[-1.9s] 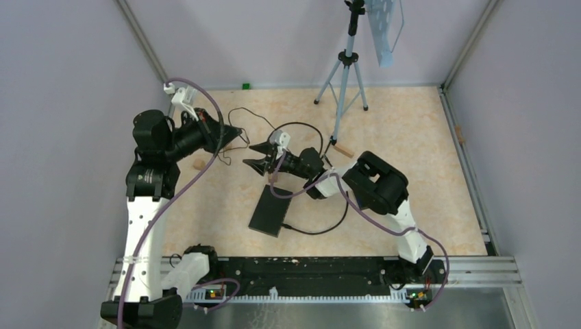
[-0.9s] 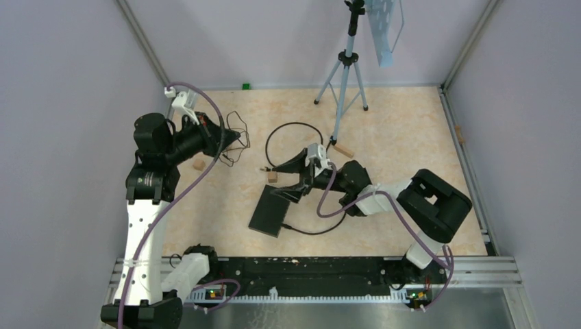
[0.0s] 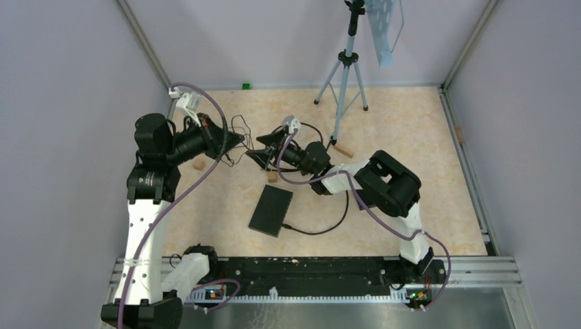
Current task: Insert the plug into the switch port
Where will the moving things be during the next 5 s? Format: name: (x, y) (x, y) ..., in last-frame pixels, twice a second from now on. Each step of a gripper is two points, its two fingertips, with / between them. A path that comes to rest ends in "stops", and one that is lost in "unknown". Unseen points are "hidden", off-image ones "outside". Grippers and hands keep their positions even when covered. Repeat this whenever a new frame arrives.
black power adapter with thin cord and plug: (229, 140) (229, 141) (230, 141) (230, 142) (230, 144) (236, 152) (245, 154) (251, 152) (254, 162) (258, 170) (256, 170)
robot's left gripper: (242, 135)/(242, 135) (242, 136)/(242, 136) (243, 136)/(243, 136) (243, 137)/(243, 137) (243, 137)/(243, 137) (240, 137)/(240, 137) (239, 156)/(250, 154) (238, 155)/(254, 156) (242, 133)/(255, 136) (269, 135)/(280, 133) (278, 136)/(287, 130)
robot's right gripper: (246, 152)/(256, 139) (251, 153)/(251, 153) (261, 160)/(270, 147) (241, 145)/(246, 137) (242, 148)/(242, 148) (256, 176)/(256, 176) (273, 164)/(273, 163) (296, 155)/(296, 155) (312, 164)/(312, 163) (306, 158)/(306, 158) (298, 165)/(298, 165)

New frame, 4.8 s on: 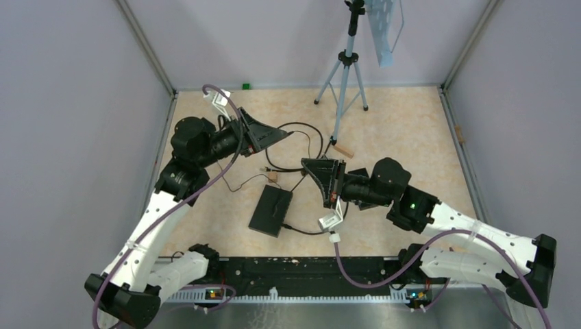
robot's left gripper: (276, 136)/(286, 131) (282, 138)/(290, 133) (286, 137)/(288, 136) (286, 136)/(286, 136) (285, 141)/(286, 141) (288, 155)/(288, 156) (286, 166)/(286, 167) (285, 167)/(285, 168) (284, 162)/(285, 177) (281, 161)/(282, 178) (281, 160)/(282, 181)
robot's right gripper: (301, 162)/(301, 161) (296, 167)/(296, 167) (297, 164)/(297, 164) (298, 165)/(298, 164) (306, 179)/(308, 165) (309, 174)/(316, 145) (292, 180)/(297, 157) (290, 174)/(294, 156) (288, 172)/(288, 171) (296, 169)/(296, 168) (292, 172)/(292, 171)

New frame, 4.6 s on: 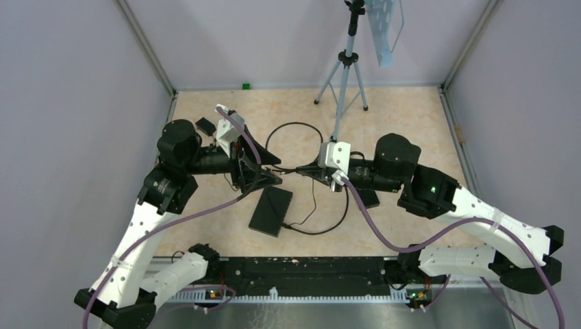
robot's left gripper: (281, 161)/(282, 179) (281, 162)/(282, 179) (281, 162)/(282, 179) (283, 164)/(283, 174) (283, 169)/(283, 169) (281, 173)/(281, 173) (281, 174)/(281, 174) (282, 175)/(282, 175) (282, 164)/(283, 184) (281, 144)/(292, 163) (280, 145)/(297, 153)
robot's right gripper: (296, 170)/(296, 169) (291, 172)/(292, 171) (291, 173)/(291, 172) (290, 171)/(290, 170) (289, 180)/(290, 168) (286, 181)/(286, 168) (284, 179)/(285, 171) (283, 178)/(283, 170) (283, 174)/(283, 172) (322, 178)/(323, 178) (377, 178)/(378, 179)

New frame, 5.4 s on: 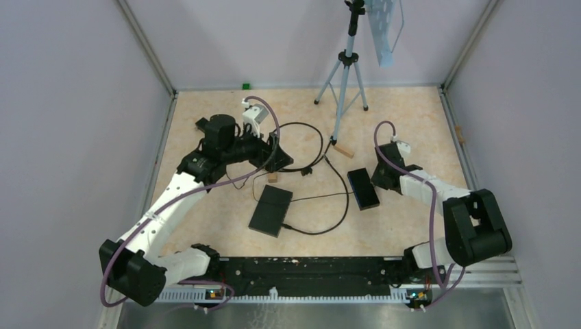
black power adapter with thin cord and plug: (264, 173) (261, 176) (257, 177) (262, 179) (264, 182) (263, 183) stops
small black switch with blue ports: (363, 188) (346, 191) (333, 191) (334, 190) (334, 190) (334, 190) (324, 183) stops
robot's left gripper: (274, 150)/(292, 159) (273, 155)/(291, 164) (270, 161)/(289, 168) (279, 162)/(298, 166) (287, 163)/(305, 167) (285, 167)/(303, 170) (283, 164)/(301, 168) (289, 163)/(306, 164) (297, 166)/(310, 167) stops
robot's right gripper: (377, 181)/(378, 181) (358, 177)/(359, 177) (335, 171)/(337, 171) (353, 186)/(353, 186) (365, 204)/(366, 204) (359, 202)/(360, 203) (340, 186)/(341, 186) (341, 206)/(342, 205) (343, 208)/(344, 207) (342, 204)/(343, 203) (341, 203)/(342, 203)

